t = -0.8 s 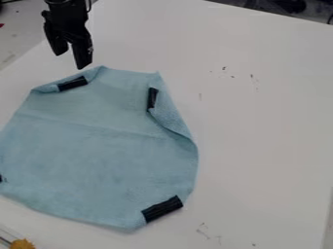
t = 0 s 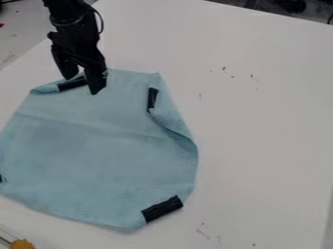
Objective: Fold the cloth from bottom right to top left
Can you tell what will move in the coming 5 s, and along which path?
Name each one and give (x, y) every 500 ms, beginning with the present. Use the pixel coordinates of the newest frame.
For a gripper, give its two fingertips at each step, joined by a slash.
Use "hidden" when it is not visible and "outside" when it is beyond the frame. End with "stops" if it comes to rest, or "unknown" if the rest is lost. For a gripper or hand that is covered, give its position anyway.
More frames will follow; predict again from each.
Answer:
light blue cloth with black taped corners: (99, 149) (99, 149) (99, 149) (99, 150) (99, 150) (98, 151) (93, 144) (87, 136) (81, 128) (80, 123) (80, 120)
black robot gripper: (70, 77)/(96, 93) (92, 126)/(120, 146) (114, 174)/(145, 199) (129, 198)/(155, 220) (140, 206)/(156, 218) (150, 213)/(157, 217) (141, 190)/(146, 192) (128, 160)/(132, 161) (114, 129)/(118, 131) (96, 102)/(112, 112) (85, 85)/(108, 100)

